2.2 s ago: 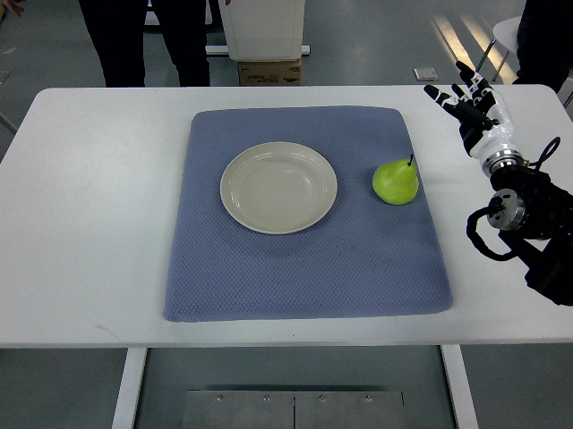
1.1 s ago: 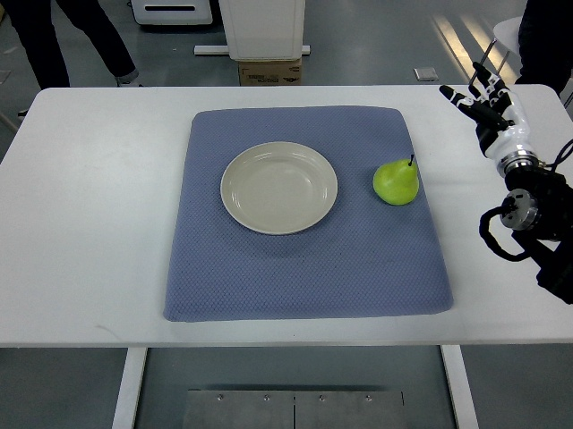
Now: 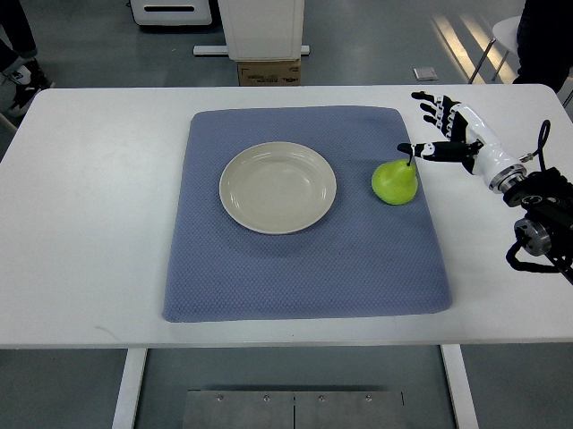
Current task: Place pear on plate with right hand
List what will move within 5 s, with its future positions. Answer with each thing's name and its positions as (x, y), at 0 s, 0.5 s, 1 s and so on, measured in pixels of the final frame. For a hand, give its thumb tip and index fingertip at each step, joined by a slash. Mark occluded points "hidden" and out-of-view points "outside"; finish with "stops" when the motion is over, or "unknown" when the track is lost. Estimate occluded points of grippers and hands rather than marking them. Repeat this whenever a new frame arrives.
green pear: (396, 181) (395, 187) (396, 182) (395, 180) (394, 181) (392, 182) (394, 181) (392, 184) (393, 171) (403, 136) (367, 129)
black and white robot hand: (398, 147)/(413, 95) (401, 169)/(404, 114) (408, 135)/(415, 75) (399, 169)/(403, 109) (378, 196)/(383, 140) (368, 196)/(375, 142) (369, 190)/(375, 139) (367, 181)/(366, 144) (367, 162)/(364, 131) (376, 127)/(372, 93) (339, 120)/(334, 86)

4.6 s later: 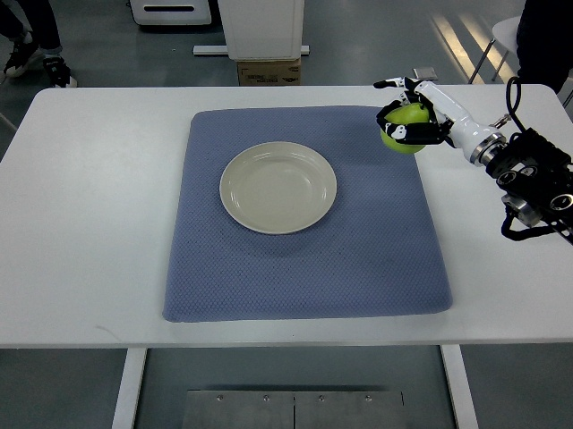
green pear: (406, 128) (358, 129) (310, 130) (311, 141) (313, 152) (322, 135) (318, 121) (285, 134) (295, 151) (299, 169) (303, 190)
black and white robot hand: (378, 119)/(374, 85) (329, 121)/(324, 86) (281, 122)/(274, 87) (282, 133)/(276, 98) (284, 144)/(278, 110) (292, 125)/(285, 90) (286, 108)/(278, 73) (254, 123)/(245, 89) (264, 142)/(256, 110) (270, 160)/(264, 128) (274, 174)/(271, 136)

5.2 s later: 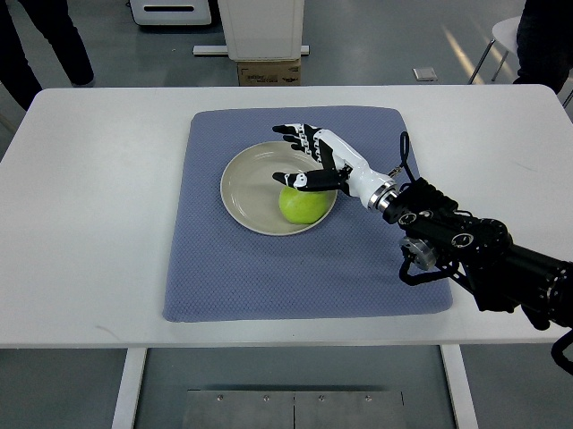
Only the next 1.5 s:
black and white robot hand: (273, 176)/(273, 129) (271, 146)/(277, 84) (291, 98)/(309, 39) (382, 103)/(406, 73)

